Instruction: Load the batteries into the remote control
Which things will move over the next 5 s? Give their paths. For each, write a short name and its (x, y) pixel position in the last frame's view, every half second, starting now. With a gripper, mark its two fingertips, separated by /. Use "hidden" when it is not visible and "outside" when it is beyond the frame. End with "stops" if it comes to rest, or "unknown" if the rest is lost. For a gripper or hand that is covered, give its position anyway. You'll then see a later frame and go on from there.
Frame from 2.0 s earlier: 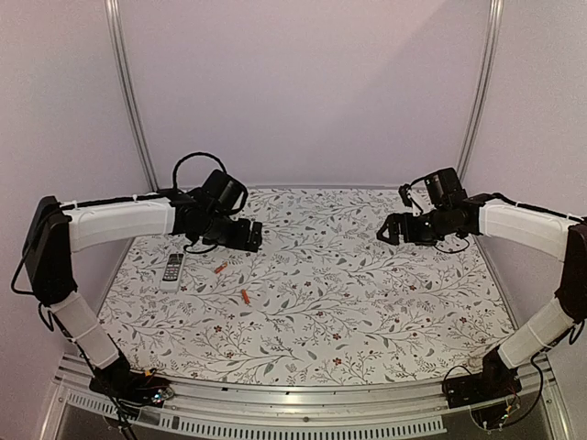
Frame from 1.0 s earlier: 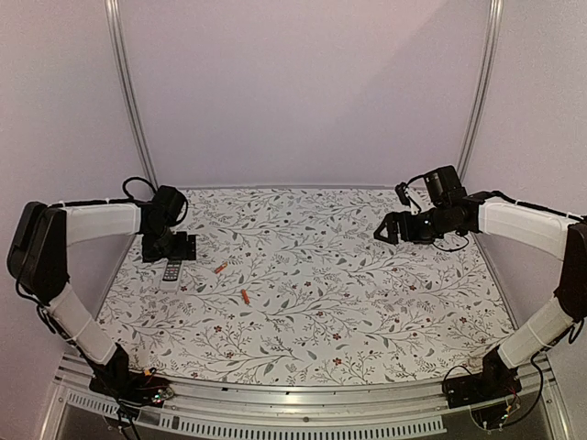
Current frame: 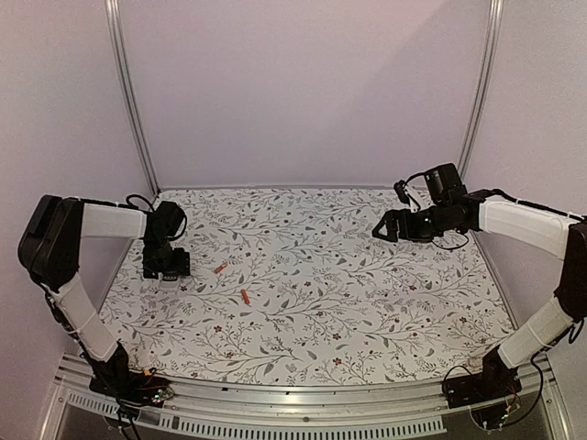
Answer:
white remote control: (172, 271) (173, 272) (196, 259) (255, 224) (327, 243) (356, 249) (359, 245) (370, 250) stops
robot's left gripper: (158, 276)/(184, 275) (168, 280)/(188, 277) (171, 279)/(189, 278) (233, 235)/(251, 239) (322, 257)/(337, 270) (340, 253)/(354, 268) (339, 249)/(354, 265) (333, 244)/(353, 285) (343, 241)/(352, 278) (350, 243)/(353, 266) (352, 242)/(354, 250)
robot's right gripper: (373, 233)/(400, 235) (374, 234)/(400, 235) (373, 234)/(398, 236) (371, 227)/(394, 229) (356, 227)/(374, 241) (356, 230)/(366, 244) (359, 234)/(361, 237) (360, 233)/(362, 237) (365, 232)/(367, 237) (362, 237)/(363, 242) (361, 234)/(362, 239)

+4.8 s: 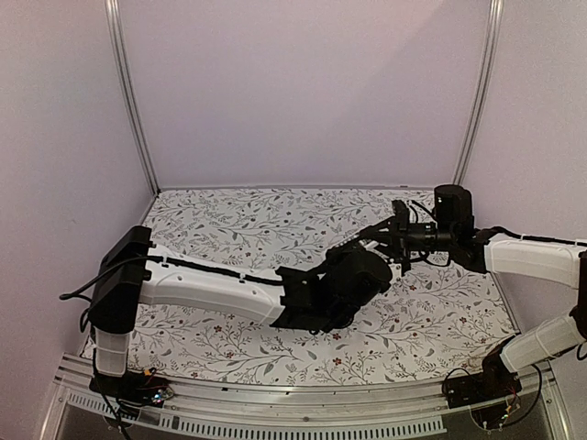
white remote control: (367, 247) (363, 245) (339, 225) (335, 224) (343, 242) (348, 254) (350, 259) (356, 247) (362, 229) (364, 221) (364, 219)
white battery cover: hidden hidden hidden (312, 240) (317, 257) (320, 268) (319, 272) (326, 254) (334, 229) (336, 219) (336, 217)
robot's left gripper: (352, 242)/(354, 255) (352, 249)/(353, 253) (339, 237)/(342, 243) (333, 219)/(335, 222) (345, 244)/(346, 247) (350, 251)/(351, 253) (350, 259)/(350, 260) (336, 248)/(339, 250) (322, 223)/(329, 222) (334, 221)/(338, 219) (334, 218)/(338, 217)
robot's right gripper: (361, 235)/(362, 240) (360, 220)/(366, 248) (387, 190)/(392, 217) (390, 193)/(392, 206) (377, 223)/(375, 226) (370, 257)/(368, 255) (364, 264)/(363, 263) (363, 253)/(363, 253) (373, 232)/(374, 233) (373, 224)/(374, 226) (374, 223)/(375, 225)

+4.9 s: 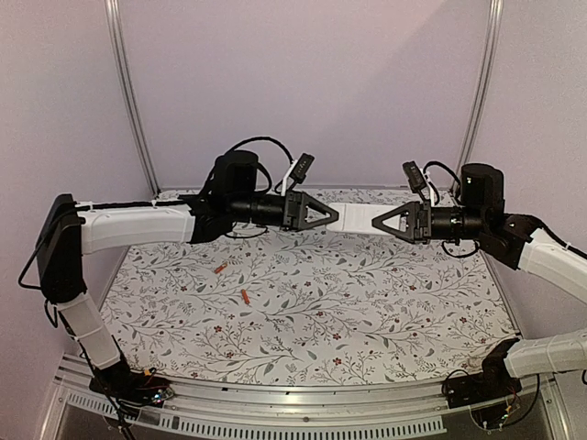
white remote control: (364, 219) (364, 220) (368, 221) (378, 222) (388, 232) (389, 241) (386, 245) (381, 250) (373, 257) (357, 270) (349, 281)
white battery cover: (336, 217) (336, 218) (335, 218) (332, 219) (322, 233) (311, 252) (305, 269) (303, 277) stops
robot's left gripper: (334, 218)/(337, 216) (333, 218)/(336, 217) (331, 218)/(333, 218) (331, 217)/(332, 217) (319, 232)/(320, 232) (317, 261)/(318, 261) (309, 271)/(310, 270) (292, 275)/(303, 268) (285, 228)/(301, 228) (318, 249)/(325, 263) (330, 275)/(332, 280)
robot's right gripper: (374, 223)/(375, 225) (375, 223)/(377, 224) (377, 224)/(378, 225) (380, 224)/(382, 226) (399, 238)/(401, 240) (395, 244)/(397, 246) (394, 247)/(395, 249) (392, 251)/(393, 253) (384, 256)/(385, 258) (368, 267)/(369, 268) (362, 279)/(362, 280)

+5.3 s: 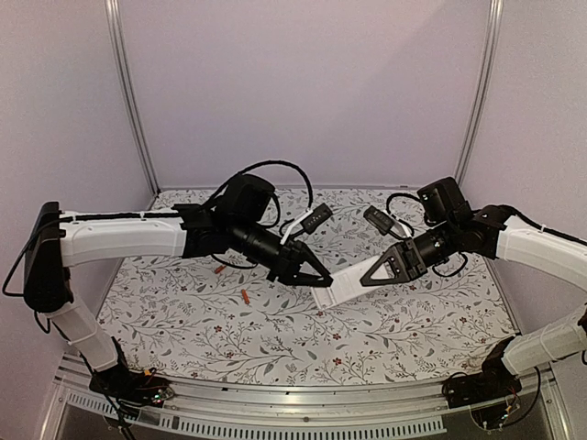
white remote control: (349, 283) (347, 291) (345, 299) (348, 296) (358, 275) (359, 273) (358, 274) (359, 274) (360, 273) (362, 272) (367, 269)
robot's left gripper: (330, 280)/(331, 283) (327, 286)/(327, 289) (327, 297)/(326, 299) (299, 256)/(308, 267) (229, 249)/(251, 249) (223, 270)/(241, 271) (216, 253)/(230, 255) (217, 263)/(231, 266) (228, 270)/(242, 289) (242, 270)/(245, 296) (246, 274)/(245, 305)
robot's right gripper: (363, 282)/(362, 282) (360, 287)/(360, 288) (353, 312)/(353, 312) (351, 303)/(352, 303) (360, 281)/(363, 280) (361, 280)/(364, 279) (360, 281)/(363, 281) (361, 281)/(364, 280) (363, 280)/(365, 280) (364, 280)/(366, 279) (370, 277)/(373, 277)

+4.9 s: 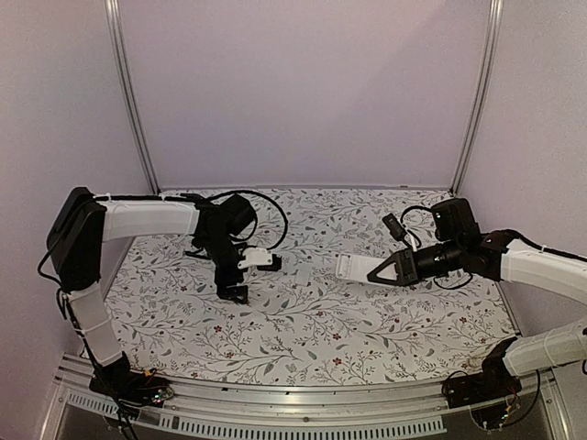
white remote control: (367, 269) (369, 269) (370, 267) (371, 266) (372, 266) (373, 266) (373, 266) (373, 266) (373, 266) (374, 266) (378, 262)
orange battery: (245, 296) hidden hidden hidden (184, 266) (174, 263) (176, 262) (179, 260) (179, 260) (183, 259) (240, 250)
robot's left gripper: (246, 272)/(245, 303) (246, 281)/(243, 309) (247, 290)/(245, 304) (249, 288)/(249, 300) (251, 277)/(256, 297) (194, 226)/(217, 235) (155, 257)/(174, 252) (170, 253)/(184, 250) (176, 260)/(181, 259) (178, 257)/(179, 257) (243, 248)/(246, 250)
robot's right gripper: (370, 277)/(372, 277) (373, 276)/(375, 276) (374, 274)/(376, 274) (376, 275)/(377, 275) (377, 274)/(378, 274) (377, 274)/(378, 274) (377, 273)/(379, 273) (377, 273)/(379, 273) (377, 273)/(379, 274) (377, 273)/(379, 274) (381, 269)/(383, 269)

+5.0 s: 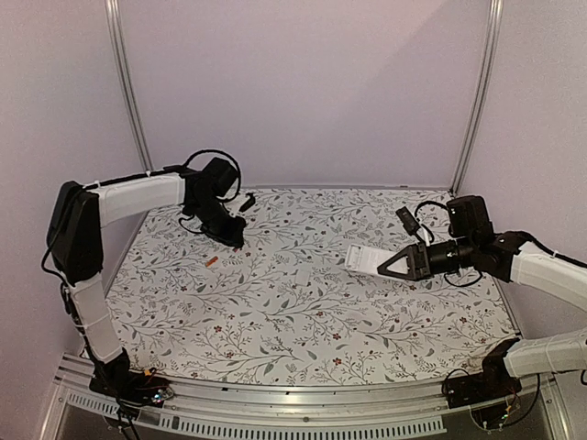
white remote control: (377, 262) (392, 261) stops
orange battery: (238, 247) (268, 288) (271, 304) (271, 304) (271, 304) (271, 304) (271, 304) (271, 304) (271, 304) (271, 304) hidden
robot's left gripper: (239, 245)/(241, 246) (271, 289)/(272, 291) (272, 300)/(273, 311) (264, 249)/(274, 276) (236, 236)/(273, 235) (257, 295)/(285, 279) (266, 305)/(282, 292) (266, 304)/(280, 292) (267, 306)/(278, 296) (269, 307)/(274, 304) (271, 308)/(274, 307)
robot's right gripper: (380, 270)/(382, 270) (394, 268)/(396, 269) (395, 267)/(397, 268) (394, 270)/(396, 271) (394, 266)/(396, 267) (397, 265)/(399, 266) stops

